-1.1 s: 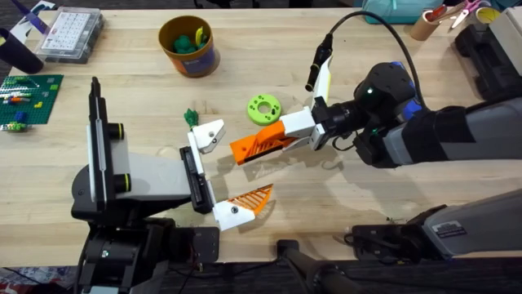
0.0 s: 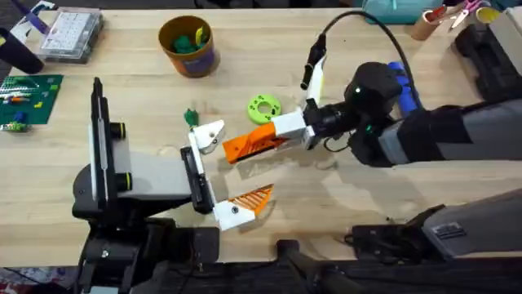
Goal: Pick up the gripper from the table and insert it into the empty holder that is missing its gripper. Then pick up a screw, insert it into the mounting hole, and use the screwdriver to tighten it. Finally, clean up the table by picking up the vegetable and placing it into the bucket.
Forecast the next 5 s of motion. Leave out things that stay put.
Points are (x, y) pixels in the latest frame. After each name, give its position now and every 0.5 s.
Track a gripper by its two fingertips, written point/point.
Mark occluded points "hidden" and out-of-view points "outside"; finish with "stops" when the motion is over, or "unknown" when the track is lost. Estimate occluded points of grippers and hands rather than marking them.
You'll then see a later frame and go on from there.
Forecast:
orange gripper finger: (246, 146) (242, 141) (238, 137) (234, 135) (224, 134) (223, 132) (222, 131) (223, 132) (227, 136) stops
robot's left gripper: (255, 138)/(272, 184) (254, 137)/(272, 183) (254, 136)/(272, 182) (252, 136)/(272, 181) (252, 135)/(271, 179) (248, 131)/(270, 174) (248, 131)/(269, 173) (248, 130)/(270, 173) (254, 137)/(272, 183) stops
robot's right gripper: (253, 142)/(253, 142) (248, 134)/(248, 134) (247, 130)/(247, 130) (238, 129)/(238, 129) (225, 128)/(225, 128) (221, 125)/(221, 125) (218, 122)/(221, 126) (217, 120)/(222, 128) (220, 108)/(228, 122) (227, 106)/(233, 121) (236, 120)/(240, 134)

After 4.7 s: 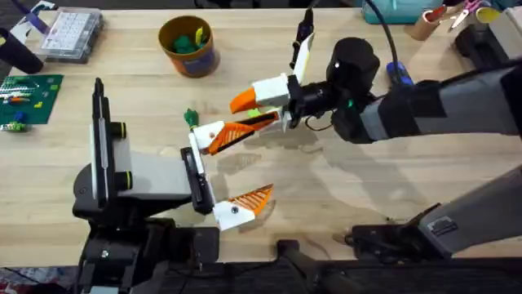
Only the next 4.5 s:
orange gripper finger: (228, 136) (227, 137) (227, 137) (224, 135) (222, 133) (219, 130) (217, 127) (218, 128) (222, 133) (225, 136)
robot's left gripper: (254, 138)/(272, 185) (254, 138)/(272, 185) (255, 139)/(272, 185) (253, 137)/(272, 183) (250, 134)/(271, 177) (246, 129)/(269, 170) (244, 126)/(267, 166) (246, 129)/(269, 170) (249, 132)/(270, 174) (253, 137)/(272, 182)
robot's right gripper: (232, 109)/(237, 124) (238, 124)/(241, 137) (240, 133)/(240, 133) (237, 130)/(237, 130) (234, 127)/(234, 127) (228, 124)/(228, 124) (224, 122)/(224, 122) (221, 121)/(222, 123) (219, 119)/(223, 127) (223, 110)/(229, 126)

